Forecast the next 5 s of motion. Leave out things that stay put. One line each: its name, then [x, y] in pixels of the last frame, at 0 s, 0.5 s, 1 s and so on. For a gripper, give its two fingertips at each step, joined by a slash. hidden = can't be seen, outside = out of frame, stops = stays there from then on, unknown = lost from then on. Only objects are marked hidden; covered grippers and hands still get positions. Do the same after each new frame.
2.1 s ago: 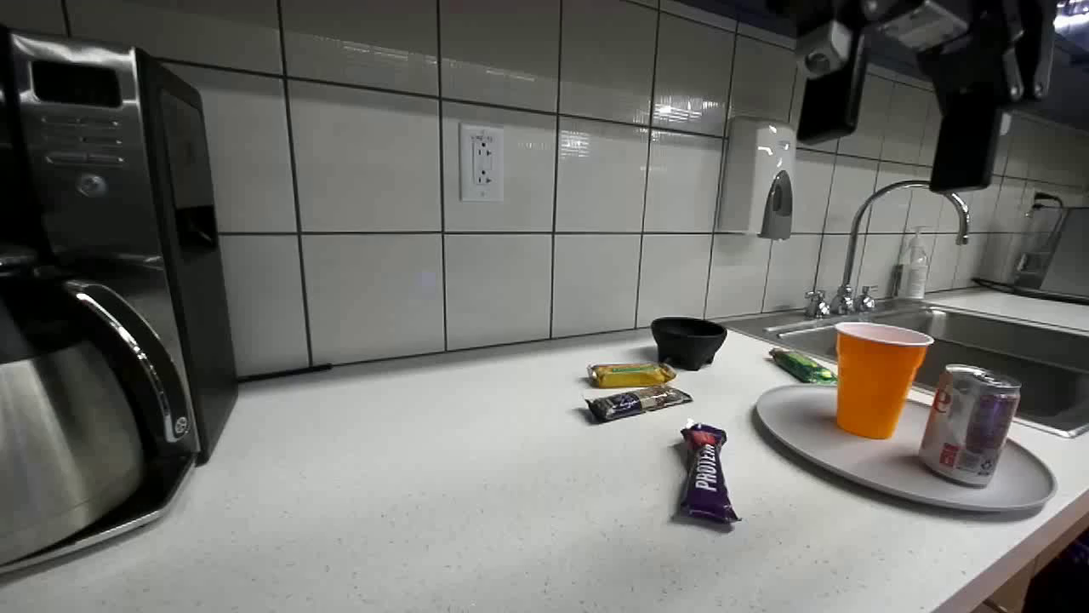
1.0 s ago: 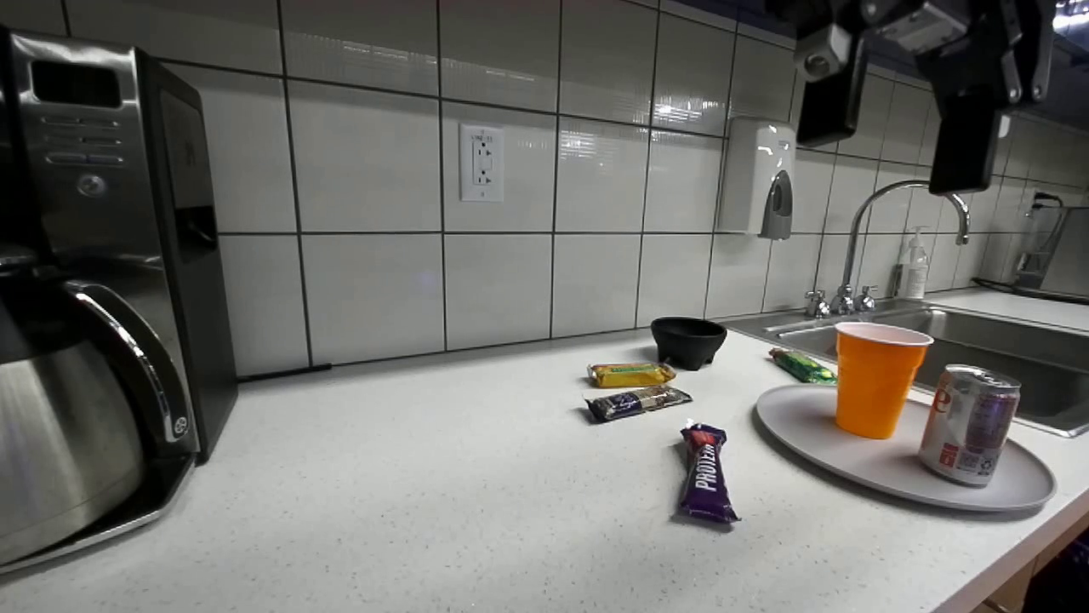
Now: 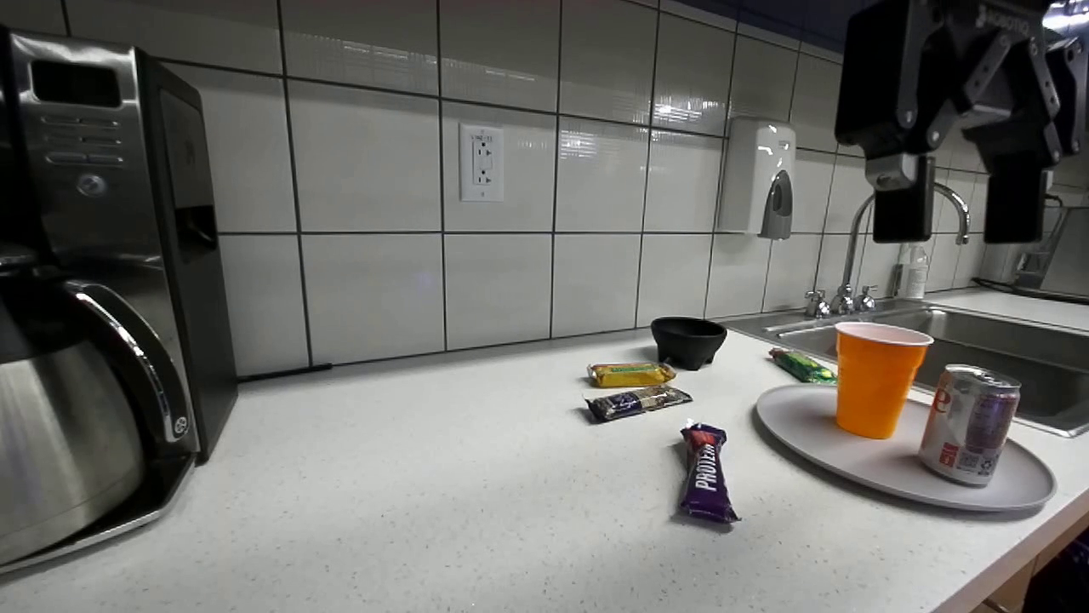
gripper: [998, 241]/[907, 241] [1036, 239]/[943, 243] outside/[1013, 234] outside/[1083, 243] outside/[1084, 243] outside/[1074, 261] [1062, 297]/[1026, 300] [1027, 333]/[992, 340] [1014, 357]/[980, 367] [1002, 375]/[967, 388] [998, 383]/[962, 397]

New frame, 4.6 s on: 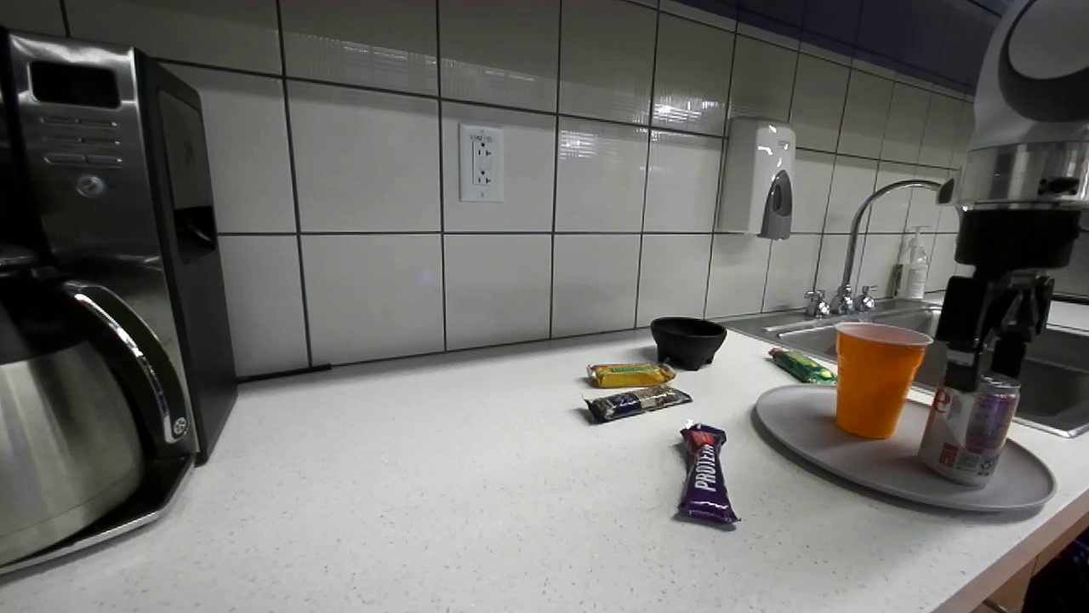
silver soda can: [970, 424] [970, 424] [971, 424] [973, 424] [969, 418] [959, 388] [969, 359] [1001, 353] [1040, 357] [1055, 377] [1059, 401]
gripper: [1000, 377]/[965, 390] [998, 384]/[962, 398] [1000, 393]/[965, 408] [993, 405]/[970, 416] [990, 405]/[968, 415] [976, 371]/[953, 380] [984, 343]/[958, 349] [1029, 332]/[997, 336] [1073, 339]/[1037, 341] outside/[1059, 373] outside/[1056, 392]

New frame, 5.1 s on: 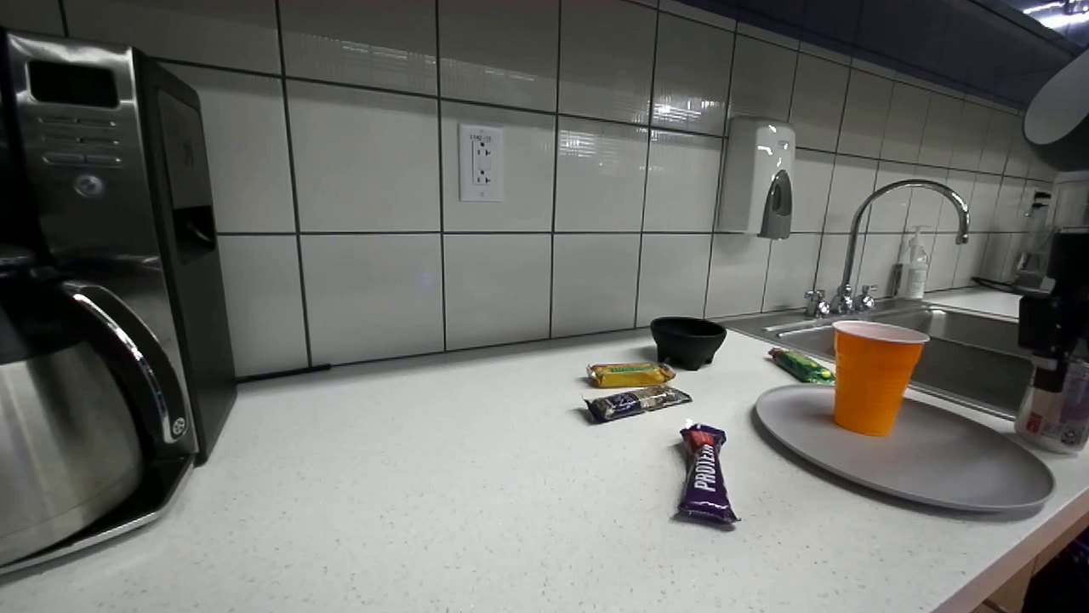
gripper: outside/[1054, 392] outside/[1050, 389] outside/[1037, 372] [1077, 321]/[1024, 326] [1017, 285]/[972, 291] [936, 286]/[900, 294] [898, 304]/[866, 313] [887, 333]/[856, 342] [877, 352]/[844, 359] stops

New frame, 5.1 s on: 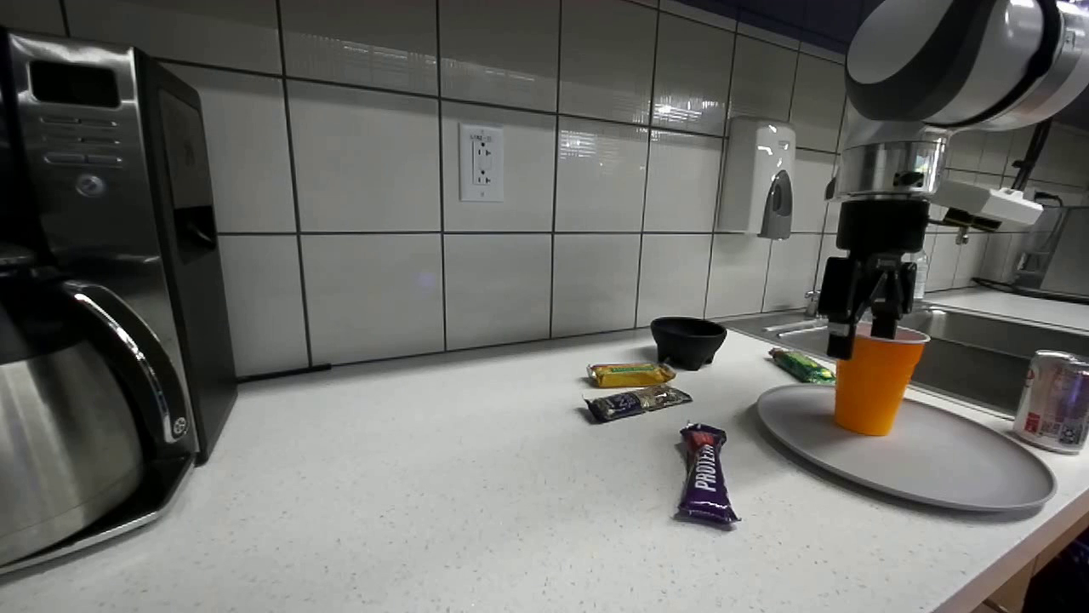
orange plastic cup: [875, 376] [875, 376] [875, 376] [876, 377] [878, 378] [881, 374] [865, 354] [830, 341] [781, 330] [744, 326] [709, 337]
gripper: [877, 352]/[844, 360] [877, 352]/[846, 361] [879, 351]/[850, 363] [873, 357]/[852, 367] [864, 365]/[860, 367] [868, 359]/[867, 360] [858, 339]/[857, 340] [822, 327]/[821, 328] [775, 317]/[775, 318] [739, 313]/[738, 314] [705, 316]/[705, 317]

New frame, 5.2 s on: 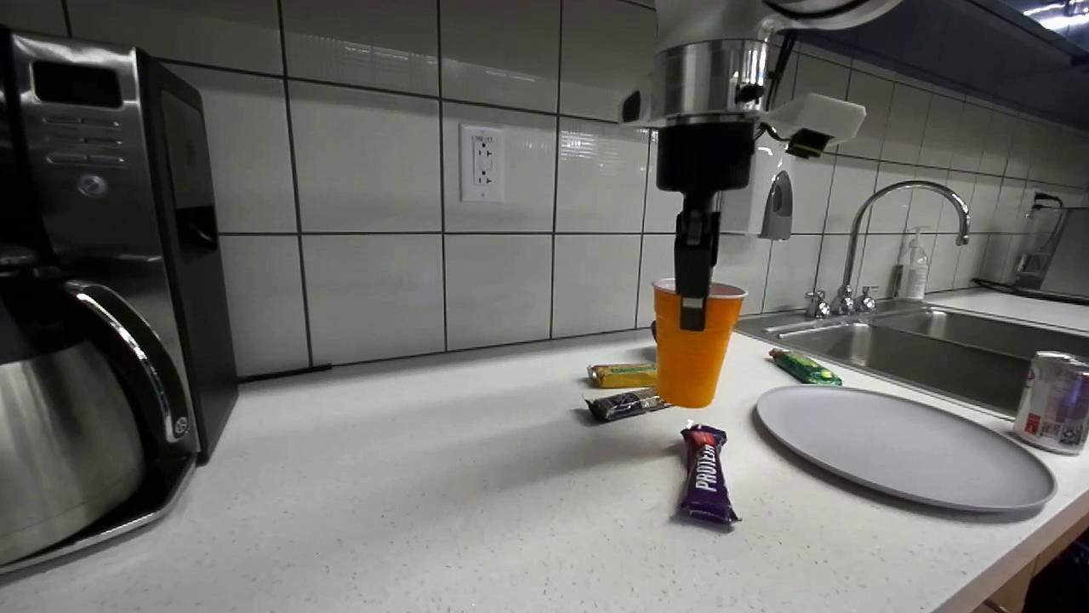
orange plastic cup: [694, 342] [658, 369] [617, 394] [589, 412] [585, 415] stops
gripper: [692, 327]/[692, 328] [656, 357]/[656, 359] [611, 379]/[611, 381] [581, 403]/[580, 405] [576, 401]/[575, 414] [563, 356]/[557, 392] [571, 299]/[561, 331] [615, 293]/[607, 320] [657, 310]/[637, 327] [680, 318]/[654, 331] [681, 322]/[655, 336]

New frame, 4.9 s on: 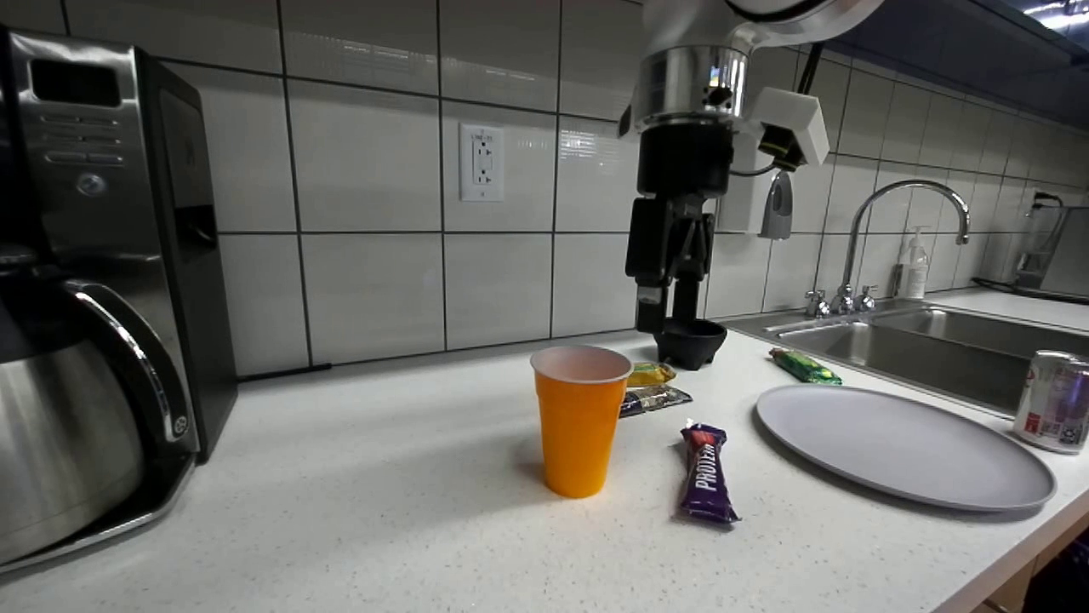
gripper: [680, 319]/[654, 333] [694, 328]/[655, 344] [724, 342]/[664, 359] [760, 370]/[679, 385] [786, 392]/[690, 405] [792, 414]/[692, 423] [780, 425]/[682, 430] [770, 446]/[674, 447] [765, 460]/[670, 459] [756, 466]/[686, 466] [726, 470]/[709, 469]

